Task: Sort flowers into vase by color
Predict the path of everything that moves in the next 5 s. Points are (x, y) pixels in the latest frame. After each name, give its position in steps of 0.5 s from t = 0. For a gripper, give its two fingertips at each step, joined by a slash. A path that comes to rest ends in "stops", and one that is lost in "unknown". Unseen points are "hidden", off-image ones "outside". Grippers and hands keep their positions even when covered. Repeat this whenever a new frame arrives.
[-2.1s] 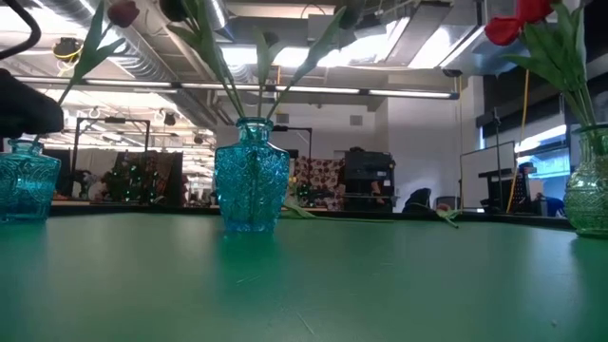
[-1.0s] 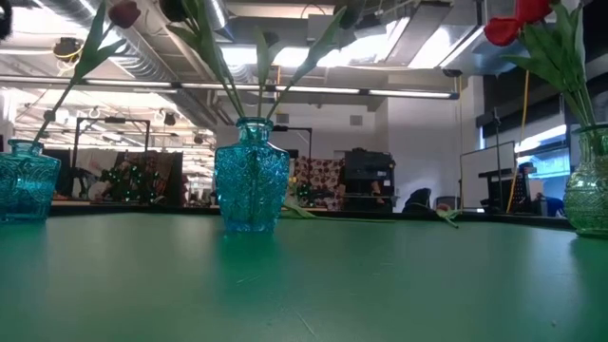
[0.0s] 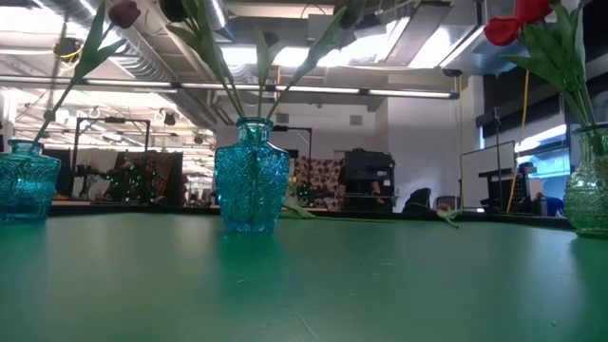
dark red tulip: (84, 66) (81, 68) (67, 73) (59, 76) (52, 76) (26, 76) (22, 66) (7, 63) (5, 63) (9, 64) (11, 65)
dark red tulip: (61, 40) (46, 49) (37, 47) (23, 48) (36, 52) (49, 54) (40, 51) (43, 51) (53, 54) (74, 62) (73, 63)
robot's left gripper: outside outside outside outside outside outside outside outside (74, 9)/outside (86, 13)/outside outside

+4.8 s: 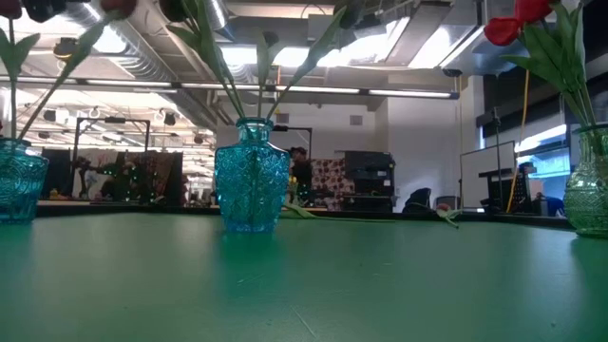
dark red tulip: (447, 215) (447, 215) (447, 215) (447, 215) (449, 214) (450, 213) (412, 130) hidden hidden hidden hidden
robot's left gripper: (86, 0)/outside outside outside outside outside outside outside outside outside outside outside
robot's right gripper: outside outside (401, 36)/(413, 44) (437, 126)/(452, 129) (434, 196)/(449, 196) (434, 215)/(441, 215) (402, 149)/(403, 149) outside outside outside outside

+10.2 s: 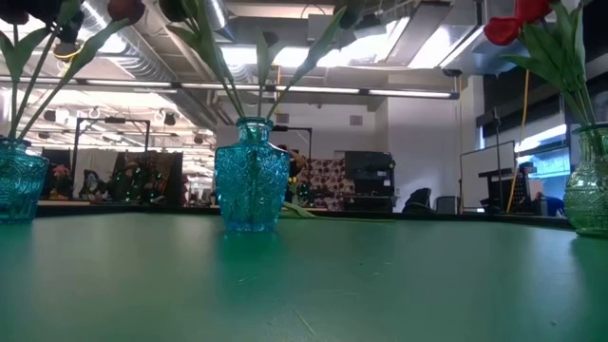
dark red tulip: (47, 48) (35, 44) (41, 47) (49, 49) stops
robot's left gripper: outside outside (67, 28)/(60, 17) (60, 1)/outside outside outside outside outside stops
robot's right gripper: outside outside outside outside outside (316, 16)/(328, 36) (308, 87)/(320, 99) (312, 110)/(325, 119) (322, 148)/(329, 164) (320, 191)/(328, 202) (327, 215)/(334, 215)

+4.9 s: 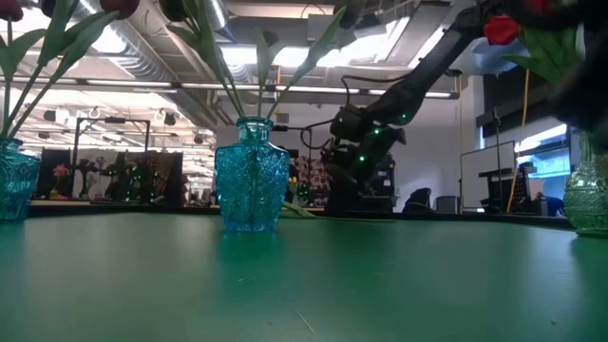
dark red tulip: (310, 213) (310, 213) (341, 213) (372, 214) (404, 215) (393, 154) (383, 93) hidden hidden hidden hidden
robot's right gripper: (321, 210)/(329, 212) (350, 224)/(350, 224) (417, 212)/(417, 212) (444, 219)/(445, 220) (392, 217)/(394, 217) (389, 221)/(389, 221) (368, 109)/(369, 109) outside outside outside outside

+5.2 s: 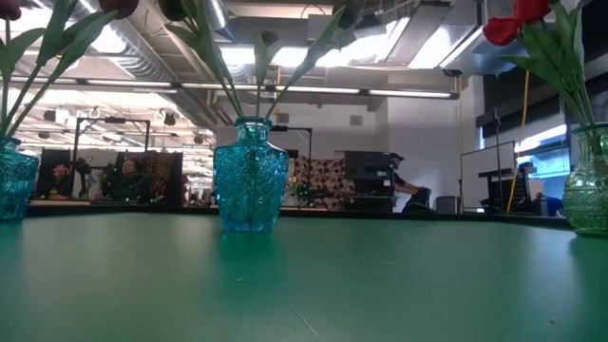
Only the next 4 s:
dark red tulip: hidden hidden hidden hidden hidden hidden (6, 23) (32, 19) (38, 42)

